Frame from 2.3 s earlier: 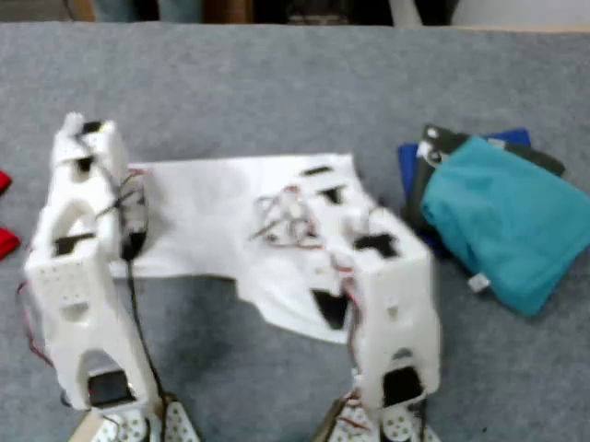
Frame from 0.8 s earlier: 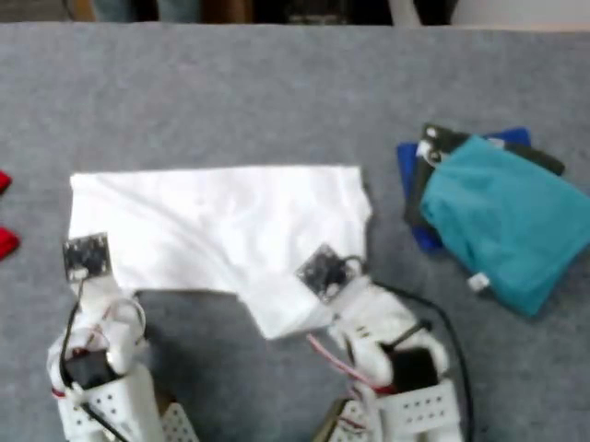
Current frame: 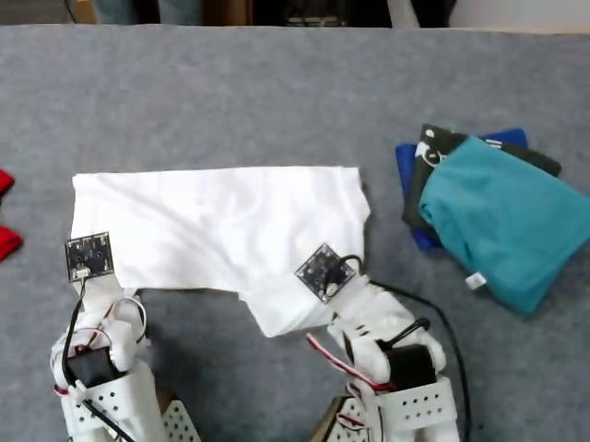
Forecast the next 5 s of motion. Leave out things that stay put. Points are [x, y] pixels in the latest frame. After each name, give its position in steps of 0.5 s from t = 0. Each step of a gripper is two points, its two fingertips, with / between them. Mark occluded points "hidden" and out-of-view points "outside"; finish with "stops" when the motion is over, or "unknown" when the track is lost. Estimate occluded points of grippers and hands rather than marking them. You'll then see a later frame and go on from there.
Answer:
left gripper: [120, 300]/[109, 302] [120, 300]/[109, 302] [120, 300]/[109, 302] [120, 300]/[109, 302] [120, 300]/[109, 302] [108, 300]/[96, 301] [100, 300]/[89, 300] [97, 300]/[86, 300] [95, 300]/[84, 300] [92, 300]/[77, 300] [97, 291]/[76, 295]
right gripper: [334, 311]/[343, 304] [334, 311]/[343, 304] [337, 309]/[346, 302] [340, 305]/[351, 297] [338, 300]/[350, 293] [315, 295]/[327, 287] [301, 294]/[313, 286] [297, 297]/[308, 289] [292, 299]/[303, 293] [300, 295]/[310, 288] [310, 289]/[320, 282]

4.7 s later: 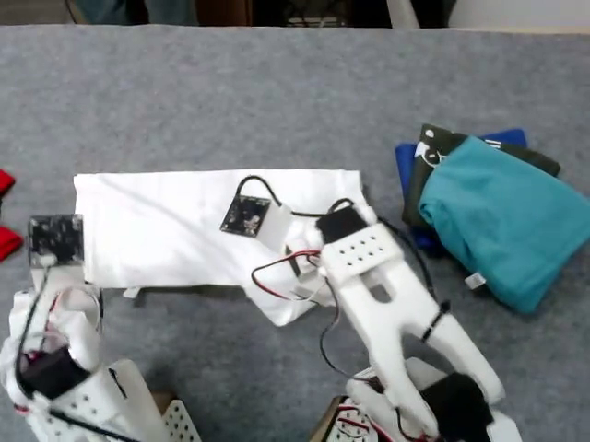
white T-shirt: [230, 237] [230, 236] [229, 234] [227, 228] [221, 227] [217, 225] [211, 203] [206, 179] [205, 163] [203, 147] [207, 174]
left gripper: [90, 299]/[74, 300] [101, 285]/[77, 291] [112, 280]/[79, 289] [81, 271]/[72, 274] [65, 234]/[58, 237] [53, 215]/[46, 219] [30, 172]/[23, 175] [25, 135]/[17, 138] [37, 113]/[28, 117] [48, 92]/[39, 96] [59, 152]/[50, 155]
right gripper: [307, 291]/[316, 285] [313, 287]/[322, 281] [305, 277]/[314, 271] [312, 276]/[321, 270] [312, 250]/[321, 244] [314, 224]/[323, 217] [329, 131]/[340, 124] [330, 62]/[341, 56] [315, 38]/[326, 32] [301, 14]/[312, 8] [297, 87]/[307, 81]

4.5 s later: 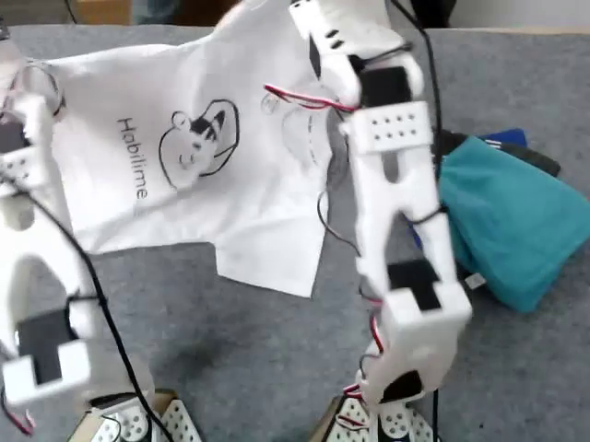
white T-shirt: [203, 147] [207, 174] [210, 201] [208, 201] [206, 201] [206, 201] [206, 201] [207, 199] [205, 197] stops
left gripper: [48, 92]/[39, 96] [59, 152]/[50, 155] [70, 213]/[61, 215] [64, 221]/[55, 223] [54, 231]/[41, 233] [57, 229]/[32, 231] [67, 178]/[47, 182] [80, 169]/[65, 170] [76, 169]/[64, 168] [56, 178]/[43, 178] outside
right gripper: [301, 14]/[312, 8] [297, 87]/[307, 81] [294, 160]/[303, 154] [295, 247]/[304, 240] [294, 252]/[305, 245] [293, 260]/[308, 250] [296, 194]/[310, 185] [304, 167]/[316, 161] [304, 154]/[316, 149] [308, 156]/[320, 150] [295, 184]/[308, 177]

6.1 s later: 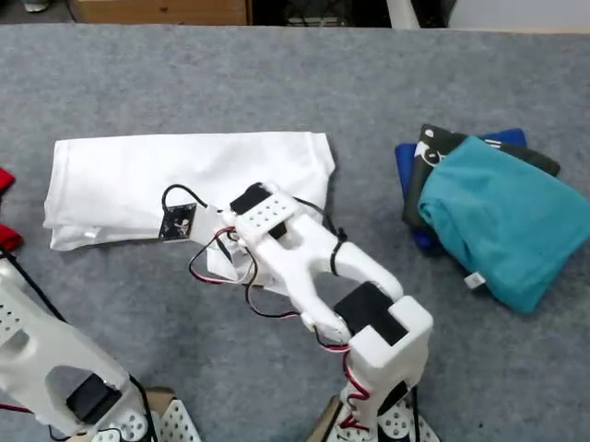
white T-shirt: [200, 197] [198, 197] [195, 194] [187, 186] [187, 186] [187, 186] [187, 186] [187, 186] [183, 186] [177, 186] [174, 187]
left gripper: outside outside outside outside [6, 222]/[1, 225] [16, 238]/[5, 243] [28, 230]/[9, 235] [64, 205]/[31, 215] [62, 197]/[38, 204] [52, 194]/[41, 196] [63, 202]/[54, 204]
right gripper: [230, 271]/[245, 260] [234, 257]/[245, 249] [236, 234]/[244, 227] [237, 176]/[247, 169] [251, 158]/[264, 149] [231, 184]/[243, 176] [226, 168]/[238, 161] [259, 144]/[272, 135] [263, 139]/[276, 129] stops

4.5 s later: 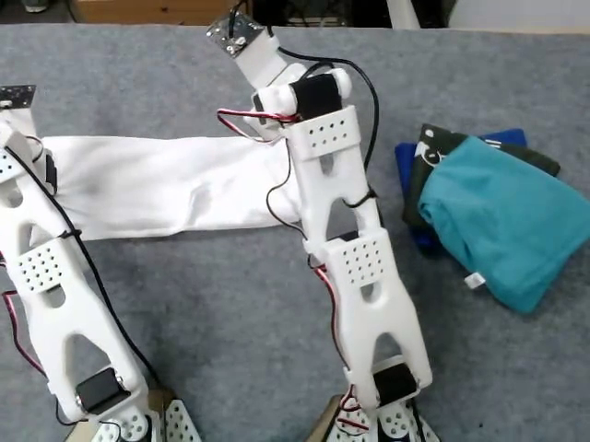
white T-shirt: [177, 186] [174, 187] [160, 188] [170, 189] [202, 185] [218, 180] stops
left gripper: [52, 194]/[41, 196] [63, 202]/[54, 204] [48, 197]/[40, 200] [89, 180]/[81, 181] [196, 171]/[187, 169] [273, 169]/[264, 168] [191, 90]/[164, 90] [146, 147]/[133, 150] [161, 151]/[148, 152] [170, 157]/[157, 157] [150, 151]/[135, 151]
right gripper: [261, 138]/[274, 129] [262, 138]/[274, 129] [278, 129]/[291, 119] [353, 110]/[366, 101] [423, 99]/[437, 93] [442, 99]/[456, 95] [372, 99]/[387, 92] [260, 170]/[273, 163] [266, 166]/[279, 158] [274, 168]/[289, 160] [273, 171]/[292, 162]

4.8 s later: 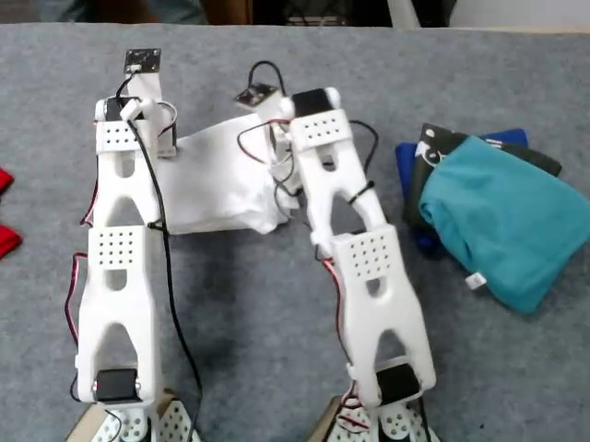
white T-shirt: [222, 180] [222, 181] [222, 181] [226, 178] [288, 149] [409, 152] [466, 180] [462, 196] [458, 201] stops
red garment: [3, 215] [3, 215] [3, 215] [3, 215] [3, 215] [3, 215] [3, 215] [2, 207] [9, 200] [75, 210] [142, 224]
left gripper: [171, 163]/[157, 163] [120, 133]/[102, 134] [71, 178]/[54, 182] [41, 204]/[24, 210] [39, 206]/[23, 212] [21, 219]/[9, 224] outside outside [25, 187]/[17, 192] [138, 212]/[129, 212] [185, 199]/[156, 203]
right gripper: [280, 175]/[299, 167] [262, 164]/[282, 154] [243, 181]/[259, 173] [243, 183]/[254, 177] [310, 145]/[320, 141] [432, 150]/[441, 151] [500, 181]/[510, 184] [495, 173]/[511, 178] [457, 154]/[475, 158] [433, 143]/[452, 145] [383, 162]/[401, 162]

